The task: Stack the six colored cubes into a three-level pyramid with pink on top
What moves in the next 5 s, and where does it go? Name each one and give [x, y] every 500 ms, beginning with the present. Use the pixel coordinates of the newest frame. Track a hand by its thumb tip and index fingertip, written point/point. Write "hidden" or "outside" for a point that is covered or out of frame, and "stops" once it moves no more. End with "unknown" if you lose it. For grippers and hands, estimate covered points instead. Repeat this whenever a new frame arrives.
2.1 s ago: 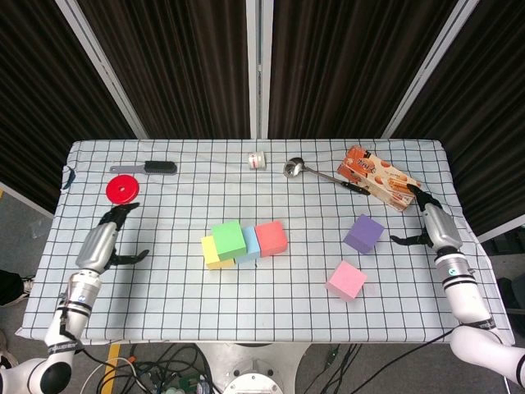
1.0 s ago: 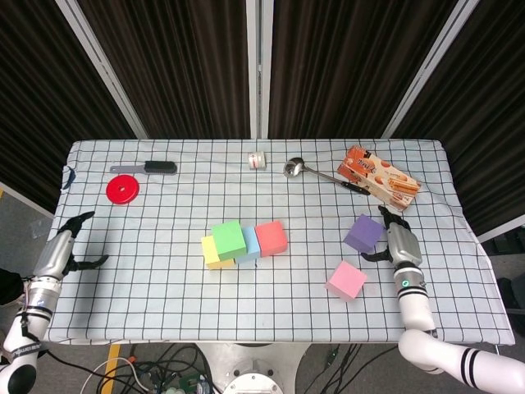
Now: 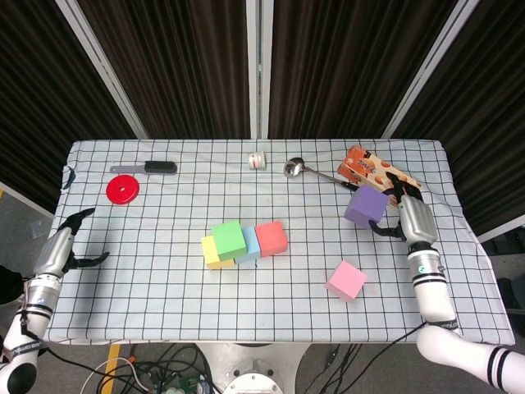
purple cube: [366, 206] [299, 214] [271, 222] [266, 227] [261, 231] [258, 233] stops
left robot hand: [109, 253]/[95, 209] [108, 257]/[89, 208] [107, 258]/[87, 209] [106, 259]/[87, 209] [107, 260]/[89, 210] [107, 261]/[89, 211] [107, 262]/[90, 212] [107, 263]/[90, 213] [107, 263]/[91, 213] [110, 262]/[94, 213] [116, 261]/[101, 210]
right robot hand: [369, 221]/[386, 172] [310, 226]/[297, 175] [283, 233]/[260, 188] [276, 237]/[256, 191] [273, 241]/[250, 197] [269, 243]/[247, 199] [267, 243]/[245, 199] [268, 244]/[246, 200] [276, 241]/[253, 198] [302, 241]/[280, 193] [346, 270]/[322, 222]

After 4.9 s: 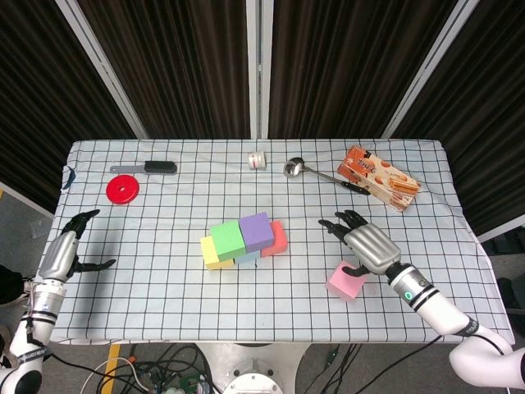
pink cube: [346, 281] [346, 281] [346, 281] [346, 281] [346, 281] [346, 281] [346, 277] [347, 268] [341, 233] [309, 220] [281, 221]
left robot hand: [116, 261]/[100, 210] [120, 261]/[105, 212] [121, 265]/[107, 215] [120, 267]/[107, 218] [118, 268]/[105, 220] [117, 268]/[104, 220] [117, 270]/[103, 222] [119, 270]/[106, 222] [120, 263]/[105, 214] [119, 260]/[104, 210] [119, 258]/[103, 209]
right robot hand: [343, 268]/[318, 221] [359, 282]/[337, 229] [359, 291]/[349, 236] [355, 297]/[356, 241] [349, 301]/[353, 245] [347, 302]/[352, 247] [347, 294]/[350, 246] [349, 284]/[351, 238] [347, 250]/[337, 201] [319, 235]/[294, 189] [292, 233]/[261, 191]

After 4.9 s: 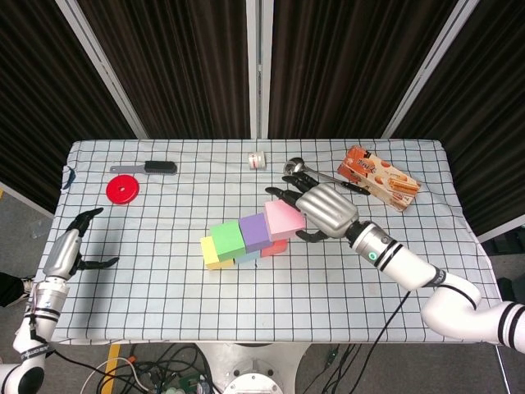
pink cube: [285, 220] [264, 225] [249, 227] [244, 229] [240, 230] stops
left robot hand: [119, 258]/[103, 209] [118, 261]/[103, 211] [116, 263]/[102, 213] [115, 265]/[100, 215] [113, 266]/[98, 216] [112, 266]/[97, 216] [112, 266]/[97, 216] [113, 263]/[98, 213] [130, 257]/[117, 207] [163, 256]/[153, 208] [185, 254]/[176, 204]
right robot hand: [296, 232]/[266, 190] [276, 236]/[243, 195] [262, 238]/[228, 199] [257, 238]/[223, 201] [253, 239]/[219, 202] [252, 239]/[217, 202] [252, 239]/[218, 203] [260, 245]/[221, 204] [264, 240]/[226, 195] [295, 224]/[269, 167] [312, 221]/[290, 161]

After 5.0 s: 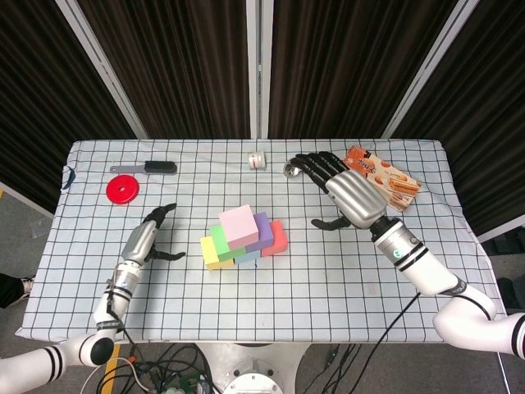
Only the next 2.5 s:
left robot hand: [185, 254]/[176, 204] [196, 259]/[189, 209] [203, 259]/[198, 210] [210, 259]/[206, 210] [203, 257]/[198, 208] [139, 256]/[129, 204]
right robot hand: [312, 221]/[290, 161] [317, 222]/[292, 161] [323, 221]/[304, 162] [330, 219]/[313, 160] [331, 220]/[315, 161] [379, 232]/[370, 172]

